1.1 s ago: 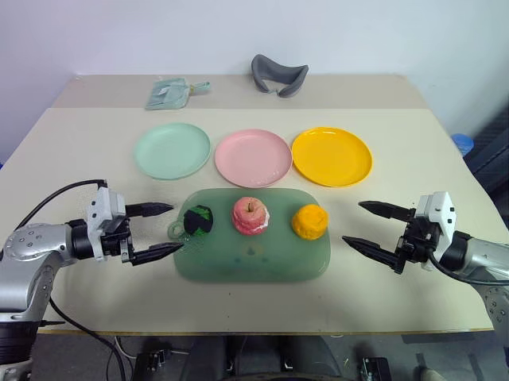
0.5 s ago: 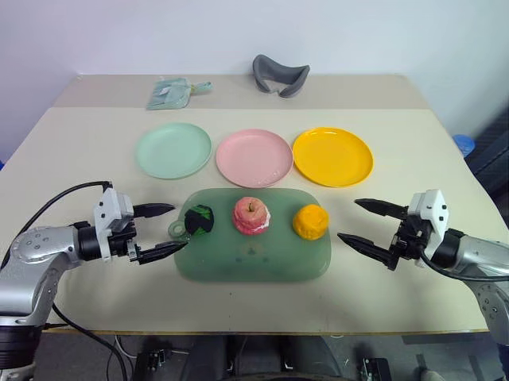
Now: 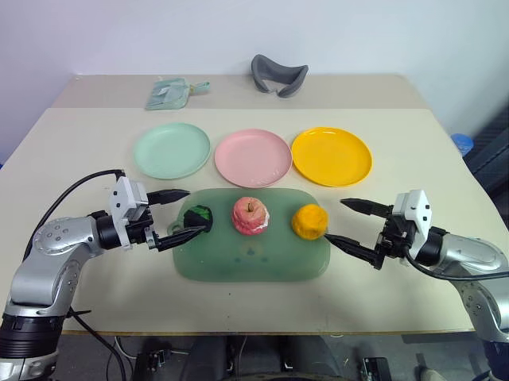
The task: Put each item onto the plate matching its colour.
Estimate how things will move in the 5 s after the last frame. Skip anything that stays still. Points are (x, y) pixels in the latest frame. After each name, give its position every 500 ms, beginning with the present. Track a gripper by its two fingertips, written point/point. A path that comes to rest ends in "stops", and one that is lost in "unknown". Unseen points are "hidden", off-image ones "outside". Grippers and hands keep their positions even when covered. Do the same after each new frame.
dark green toy fruit: (198, 220) (198, 220) (198, 220) (191, 191) (175, 148) (170, 151) (172, 151) stops
pink-red apple: (251, 216) (251, 216) (251, 216) (251, 216) (252, 215) (254, 214) (254, 214) (254, 213) (257, 207) (261, 177) (255, 148)
left gripper: (191, 193)/(207, 227) (195, 175)/(222, 198) (193, 200)/(216, 223) (184, 180)/(206, 195) (165, 139)/(187, 143) (158, 136)/(181, 133) (168, 129)/(202, 132) (230, 180)/(248, 208) (244, 188)/(257, 218) (249, 165)/(265, 183) (246, 139)/(268, 152)
right gripper: (340, 201)/(323, 235) (303, 189)/(292, 230) (277, 183)/(270, 227) (277, 178)/(270, 222) (278, 167)/(267, 209) (277, 154)/(263, 194) (283, 161)/(268, 198) (312, 196)/(297, 232) (316, 202)/(301, 237) (317, 199)/(300, 234) (309, 188)/(293, 223)

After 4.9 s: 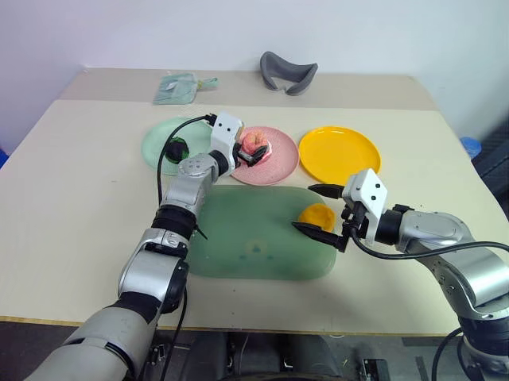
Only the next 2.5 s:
yellow-orange toy fruit: (317, 221) (314, 220) (317, 221) (313, 202) (322, 181) (331, 160)
left gripper: (245, 137)/(267, 146) (251, 147)/(270, 175) (242, 187)/(251, 228) (243, 182)/(259, 217) (242, 172)/(263, 203) (241, 163)/(267, 189)
right gripper: (307, 187)/(291, 223) (318, 191)/(299, 224) (322, 205)/(302, 235) (320, 192)/(298, 212) (337, 164)/(311, 181) (354, 136)/(324, 149)

